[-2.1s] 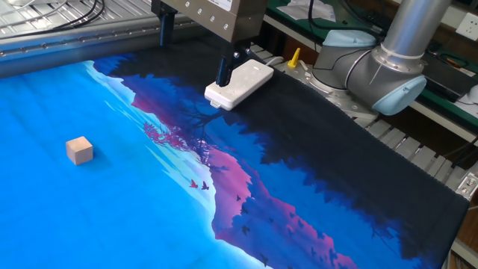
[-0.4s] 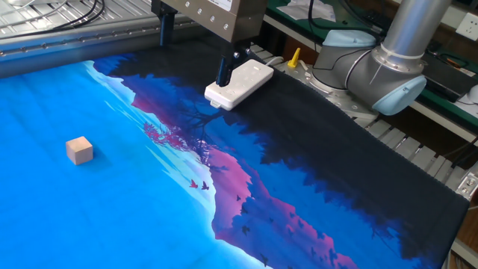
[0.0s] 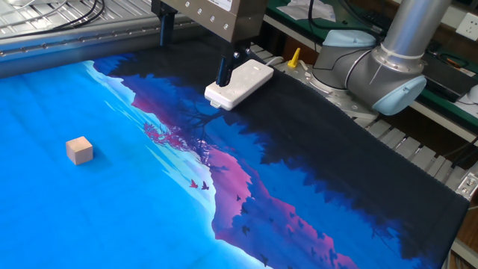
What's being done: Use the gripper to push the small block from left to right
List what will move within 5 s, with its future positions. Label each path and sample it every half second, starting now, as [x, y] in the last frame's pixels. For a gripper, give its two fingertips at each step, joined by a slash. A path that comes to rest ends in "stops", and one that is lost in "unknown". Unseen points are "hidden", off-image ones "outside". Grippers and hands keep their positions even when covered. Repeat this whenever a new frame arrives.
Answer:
gripper: [223, 81]/[169, 46] [223, 81]/[169, 46] [199, 66]/[189, 60] [188, 64]/[184, 62] [187, 64]/[183, 62] [187, 63]/[183, 61] [179, 50]/[175, 48] [174, 52]/[170, 50] [177, 56]/[173, 54] [198, 63]/[195, 62] [180, 61]/[177, 59]

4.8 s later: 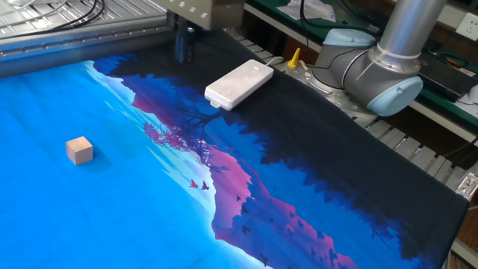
gripper: [189, 62]/[186, 60] [169, 62]/[166, 60] [128, 56]/[125, 55] [96, 60]/[93, 59] [77, 75]/[74, 74] [84, 78]/[82, 76] [80, 76]/[78, 74] [68, 89]/[65, 87] [61, 113]/[59, 111] [61, 131]/[58, 129] [61, 137]/[59, 135]

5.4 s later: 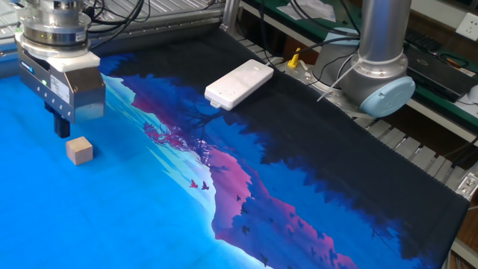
small wooden block: [79, 150] [79, 150] [80, 151] [83, 154] [85, 157] [90, 162] [96, 168] [102, 174] [109, 181] [117, 190] [124, 199]
gripper: [65, 138]/[63, 136] [72, 140]/[69, 138] [75, 145]/[73, 143] [78, 147]/[76, 145] [80, 152]/[78, 150] [84, 157]/[82, 155] [90, 162]/[88, 159] [97, 166]/[95, 163] [104, 173]/[102, 171] [112, 183]/[110, 180] [119, 191]/[117, 189]

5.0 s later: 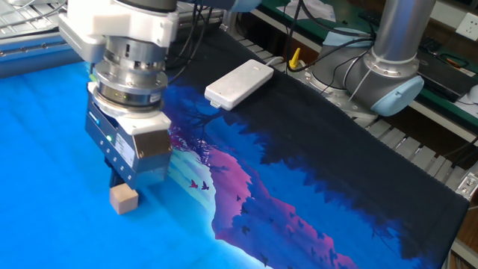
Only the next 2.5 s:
small wooden block: [124, 199] [133, 209] [137, 221] [139, 230] stops
gripper: [119, 191]/[117, 188] [129, 200]/[127, 197] [140, 211]/[138, 208] [150, 221]/[148, 218] [151, 219]/[149, 216] [145, 192]/[143, 189]

